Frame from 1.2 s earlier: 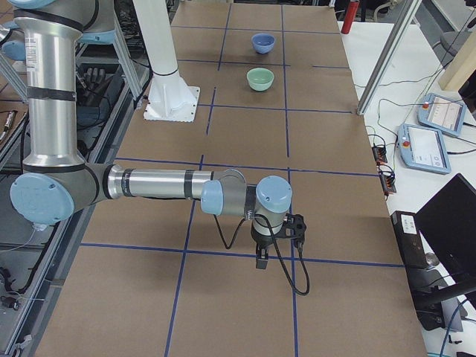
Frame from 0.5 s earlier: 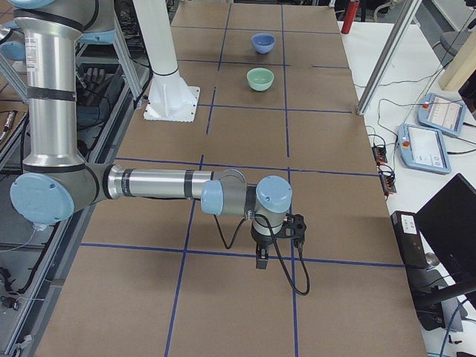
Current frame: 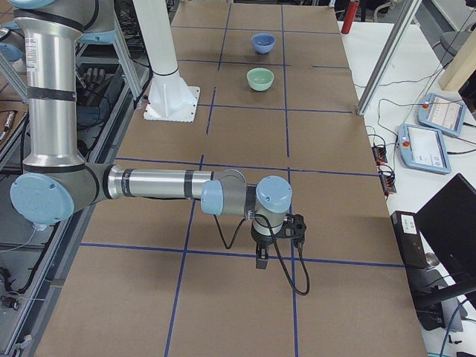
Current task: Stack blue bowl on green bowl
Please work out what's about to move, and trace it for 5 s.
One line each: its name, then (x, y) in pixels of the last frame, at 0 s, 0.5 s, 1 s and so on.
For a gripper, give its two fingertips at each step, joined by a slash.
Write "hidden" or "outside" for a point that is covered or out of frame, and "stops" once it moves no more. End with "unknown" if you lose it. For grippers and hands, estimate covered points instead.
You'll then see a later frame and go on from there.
blue bowl: (263, 43) (263, 43) (263, 43) (263, 42) (266, 40) (269, 38) (268, 48) (265, 60) (262, 71) stops
robot's left gripper: outside (263, 9)/(261, 14) (262, 28)/(263, 34) (262, 36)/(263, 41) (262, 39)/(262, 39) (265, 34)/(265, 34) (268, 38)/(268, 38) (257, 56)/(258, 56) (255, 66)/(255, 66) (253, 69)/(254, 70) (253, 60)/(258, 66)

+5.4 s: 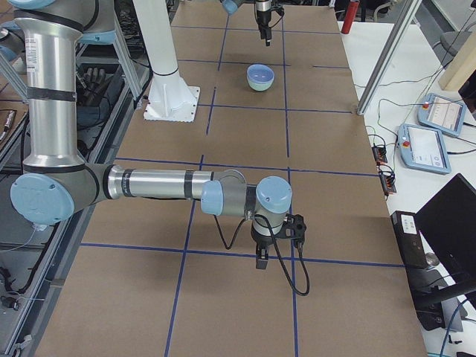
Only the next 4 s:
robot's left gripper: (262, 42)/(267, 48) (268, 12)/(268, 19) outside outside stops

